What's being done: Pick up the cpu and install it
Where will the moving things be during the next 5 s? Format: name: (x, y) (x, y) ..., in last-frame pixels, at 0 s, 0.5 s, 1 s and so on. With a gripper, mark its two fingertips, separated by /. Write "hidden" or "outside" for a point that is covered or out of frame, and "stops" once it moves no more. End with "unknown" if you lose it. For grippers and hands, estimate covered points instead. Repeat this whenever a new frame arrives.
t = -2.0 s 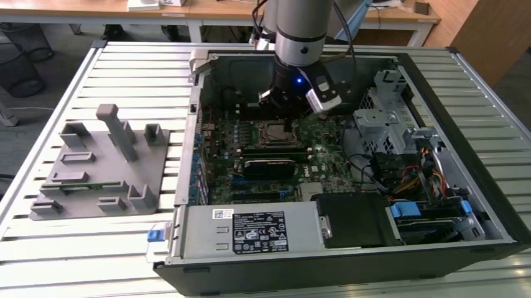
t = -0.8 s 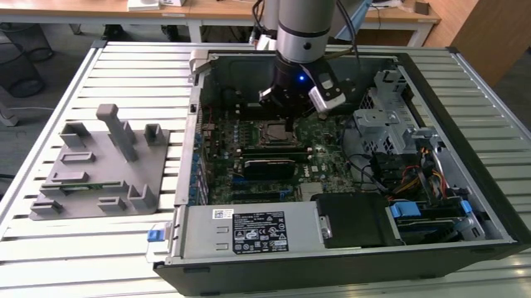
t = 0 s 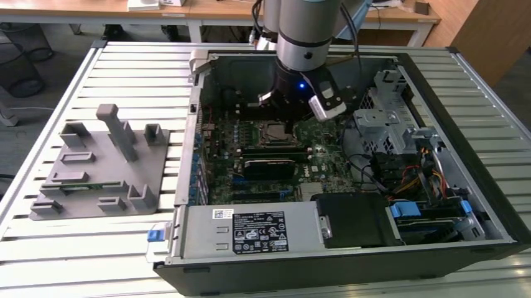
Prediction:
metal CPU socket lever: (294, 137) (291, 136) (289, 136) (287, 137) (285, 138) (283, 139) (282, 140) (281, 140) stops
gripper: (288, 138)/(288, 138) (288, 141)/(287, 141) (282, 144)/(282, 144) (279, 147)/(278, 147) (275, 150)/(275, 150) (275, 151)/(274, 152) (274, 153)/(273, 153) (270, 153)/(270, 153) (267, 153)/(267, 153) stops

